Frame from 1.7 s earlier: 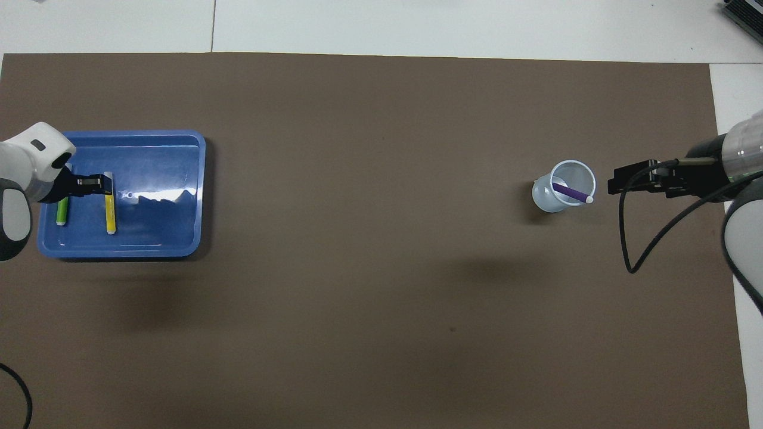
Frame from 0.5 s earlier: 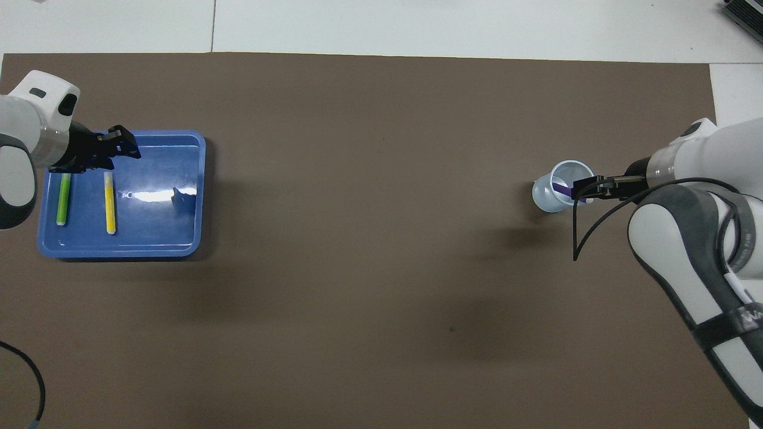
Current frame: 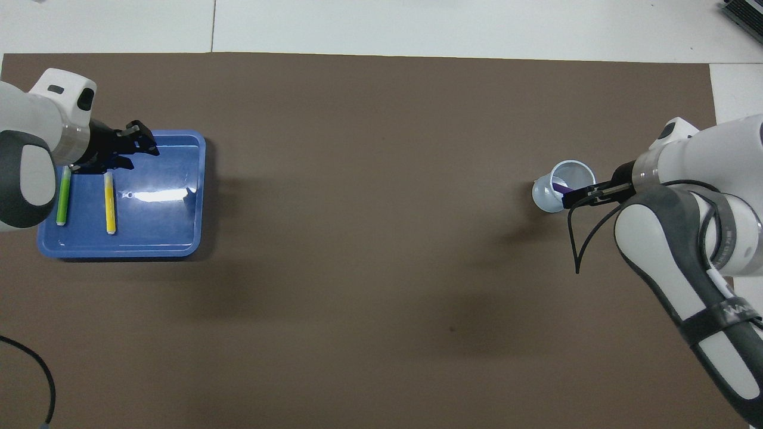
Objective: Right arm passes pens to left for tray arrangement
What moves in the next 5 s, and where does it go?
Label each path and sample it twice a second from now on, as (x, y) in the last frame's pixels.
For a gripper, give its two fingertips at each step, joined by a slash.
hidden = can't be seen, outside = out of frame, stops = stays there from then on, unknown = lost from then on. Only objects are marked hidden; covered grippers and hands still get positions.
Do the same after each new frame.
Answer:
purple pen: (570, 192) (570, 192) (570, 192) (570, 192) (570, 192) (570, 192) (570, 192) (570, 192) (570, 192) (598, 191) (598, 189)
robot's left gripper: (152, 149)/(128, 162) (223, 139)/(204, 162) (239, 132)/(215, 168) (307, 140)/(287, 185) (312, 141)/(295, 186) (316, 137)/(301, 183) (318, 134)/(304, 181) (325, 129)/(314, 177) (331, 131)/(320, 180) (335, 136)/(325, 184) (353, 141)/(353, 191)
robot's right gripper: (606, 195)/(566, 202) (617, 192)/(580, 214) (626, 189)/(593, 212) (606, 192)/(585, 206) (601, 192)/(583, 204) (590, 193)/(574, 202) (591, 193)/(577, 202) (589, 195)/(578, 202) (589, 196)/(582, 200) (626, 192)/(619, 197) (645, 197)/(637, 200)

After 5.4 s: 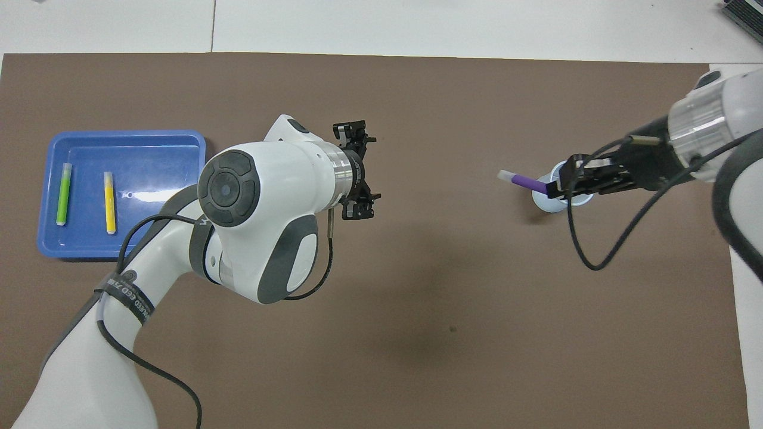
purple pen: (531, 184) (458, 187) (435, 188) (434, 188) (428, 188) (400, 185) (332, 177) (243, 168) (156, 171) (128, 174) (138, 180)
robot's left gripper: (370, 140)/(375, 191) (419, 158)/(425, 211) (436, 169)/(442, 222) (431, 175)/(435, 205) (431, 183)/(433, 194) (412, 177)/(412, 188) (321, 171)/(317, 181) (255, 160)/(249, 169) (168, 162)/(159, 167) (140, 162)/(130, 164) (150, 166)/(141, 167)
robot's right gripper: (559, 193)/(551, 192) (473, 197)/(465, 192) (452, 200)/(444, 195) (451, 200)/(443, 195) (452, 198)/(444, 193) (469, 202)/(436, 182) (555, 179)/(509, 161) (688, 184)/(632, 180) (702, 197)/(646, 196) stops

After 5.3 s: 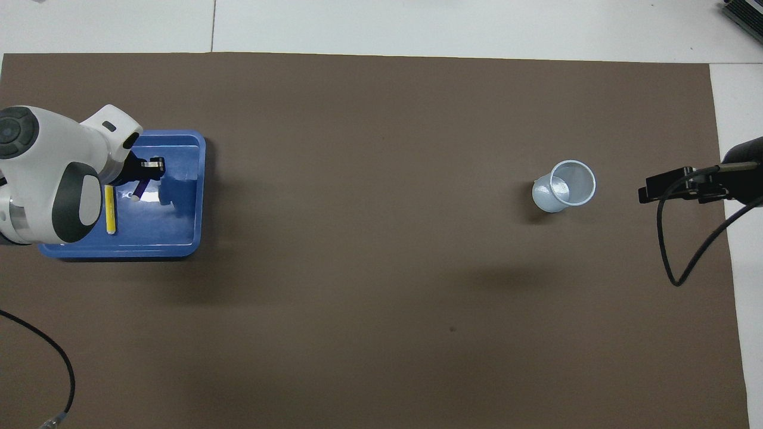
purple pen: (143, 184) (163, 198) stops
robot's left gripper: (155, 174)/(146, 175) (167, 181)/(144, 184) (168, 168)/(123, 174) (159, 155)/(111, 160) (138, 151)/(84, 157) (133, 156)/(75, 161) (116, 166)/(52, 173) (108, 193)/(41, 200) (122, 210)/(54, 215) (146, 210)/(84, 217) (142, 205)/(77, 210)

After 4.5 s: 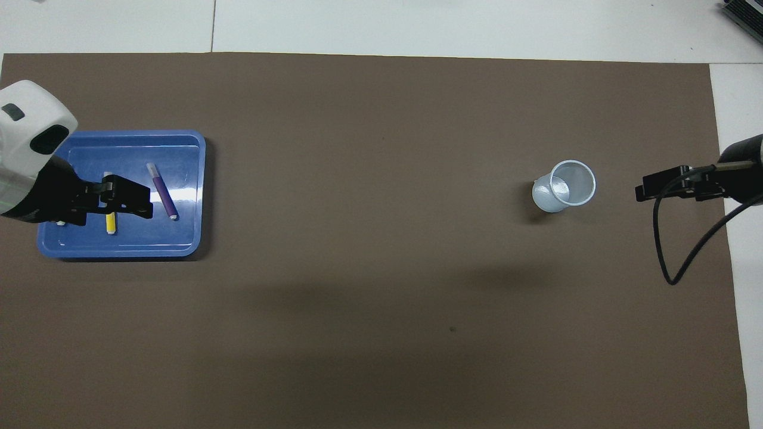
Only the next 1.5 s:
robot's left gripper: (146, 210)/(84, 217) (142, 205)/(77, 210) stops
robot's right gripper: (696, 194)/(640, 194) (696, 194)/(640, 194) (679, 194)/(623, 197) (687, 195)/(631, 197)

